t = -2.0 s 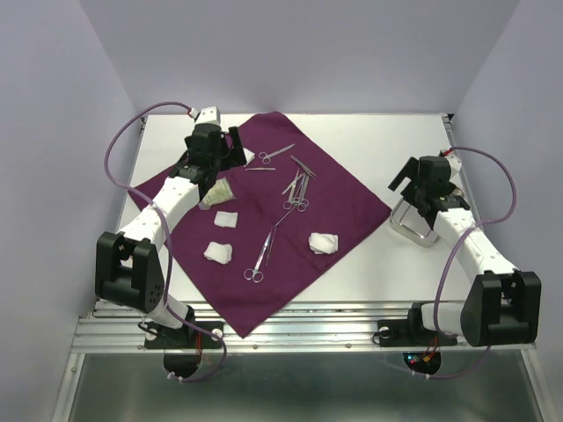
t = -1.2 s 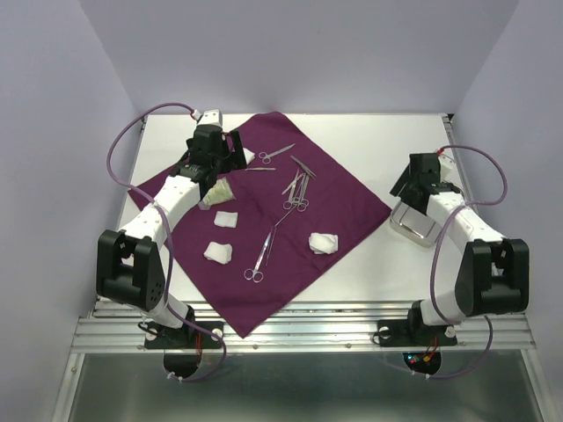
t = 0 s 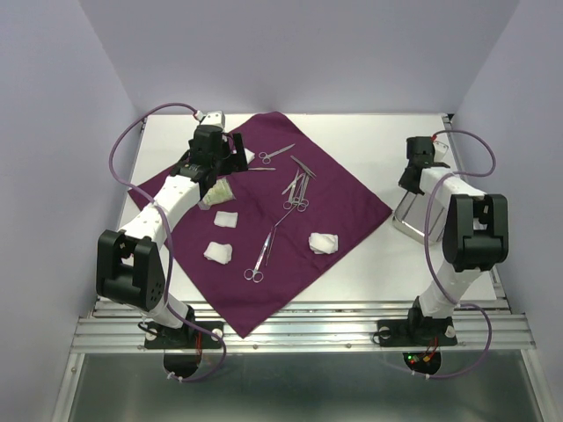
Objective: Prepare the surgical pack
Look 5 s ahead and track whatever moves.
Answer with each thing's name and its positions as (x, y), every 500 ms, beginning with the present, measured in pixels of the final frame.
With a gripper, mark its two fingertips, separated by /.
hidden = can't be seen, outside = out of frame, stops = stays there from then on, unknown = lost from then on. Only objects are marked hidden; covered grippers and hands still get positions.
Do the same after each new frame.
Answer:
steel instrument tray: (427, 212) (391, 191) (370, 186) (374, 183) (374, 181) (371, 181) stops
right gripper: (406, 189)/(412, 193) (370, 175)/(376, 177) (343, 182)/(348, 183) (345, 181)/(352, 182) (339, 179)/(350, 181) (321, 177)/(340, 178) (306, 177)/(330, 177) (296, 188)/(316, 188) (292, 195)/(307, 195) (296, 195)/(305, 195) (300, 199)/(310, 200)

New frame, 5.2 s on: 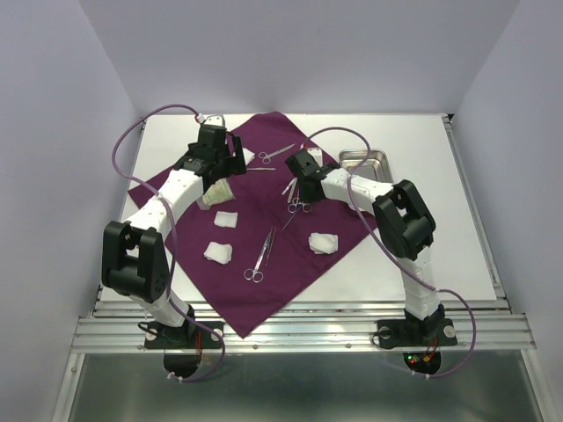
right gripper: (302, 200)/(311, 201) (306, 197)/(322, 197) (298, 198)/(315, 198) (294, 198)/(309, 197) (294, 196)/(305, 196) (300, 200)/(310, 200) (305, 204)/(318, 203) (298, 200)/(312, 199) (293, 197)/(305, 197) stops

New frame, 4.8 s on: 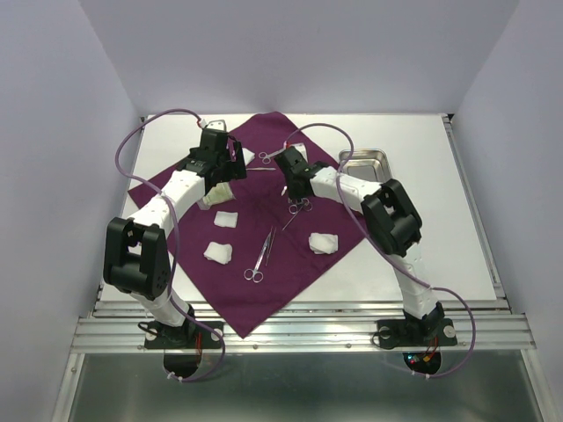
steel ring-handled forceps: (299, 193) (302, 188) (308, 184) (323, 179) (346, 178) (359, 178) (358, 183) (357, 187) stops
right gripper: (296, 197)/(303, 197) (299, 194)/(305, 194) (304, 191)/(310, 191) (320, 185)/(326, 185) (344, 184)/(350, 184) (353, 180)/(361, 181) (340, 174)/(354, 175) (327, 168)/(347, 170) (297, 182)/(315, 181) (297, 185)/(311, 185) (298, 188)/(307, 188)

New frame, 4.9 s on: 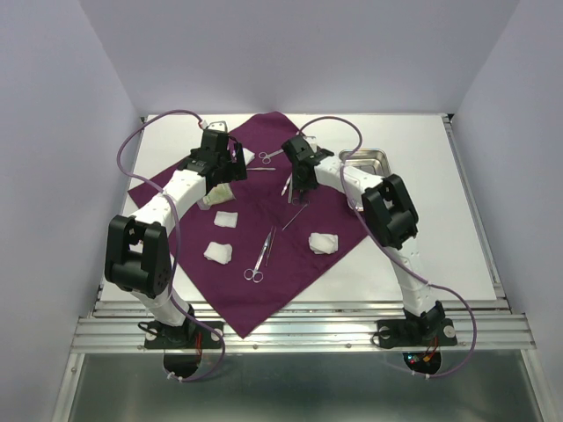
small steel scissors: (301, 191) (302, 191) (305, 191) (310, 182) (324, 175) (354, 171) (372, 182) (377, 188) (378, 189) (378, 189) hidden
right gripper: (297, 188)/(308, 188) (300, 189)/(305, 189) (302, 190)/(307, 190) (306, 182)/(311, 182) (320, 177)/(325, 177) (352, 172)/(357, 172) (369, 182)/(374, 182) (367, 186)/(379, 186) (341, 176)/(359, 178) (311, 173)/(327, 172) (304, 172)/(316, 171)

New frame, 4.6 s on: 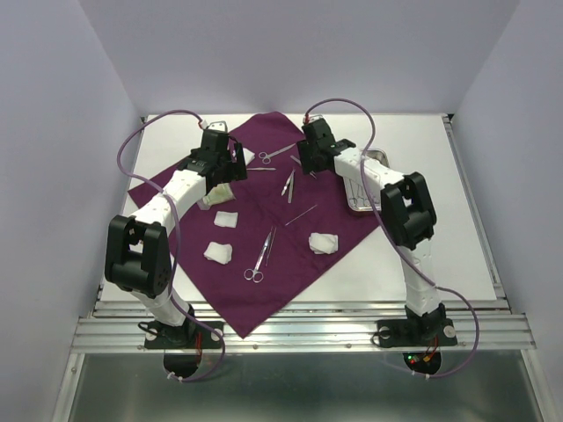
steel tweezers: (304, 167) (304, 167) (304, 166) (337, 166) (369, 170) (377, 185) (377, 188) (377, 189) hidden (377, 189) (377, 189)
right gripper: (304, 172)/(320, 171) (304, 172)/(315, 171) (304, 171)/(311, 171) (336, 171)/(341, 171) (366, 176)/(372, 176) (375, 188)/(381, 188) (372, 188)/(384, 189) (350, 181)/(370, 184) (303, 194)/(326, 198) (295, 214)/(315, 217) (299, 213)/(309, 214)

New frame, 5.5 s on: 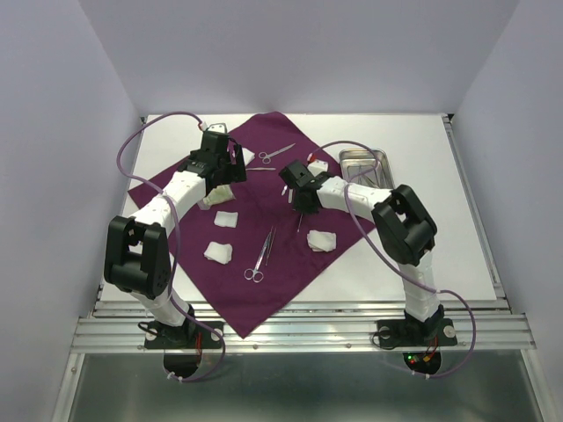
thin steel probe: (302, 214) (303, 215) (303, 215) (303, 215) (303, 215) (303, 215) (309, 208) (335, 176) (358, 177) (355, 187) hidden
right gripper: (300, 211)/(305, 212) (301, 213)/(306, 214) (301, 213)/(306, 214) (301, 213)/(306, 214) (301, 213)/(306, 214) (301, 212)/(306, 213) (306, 207)/(312, 207) (332, 178)/(338, 178) (355, 178)/(361, 179) (342, 183)/(355, 185) (287, 185)/(305, 186)

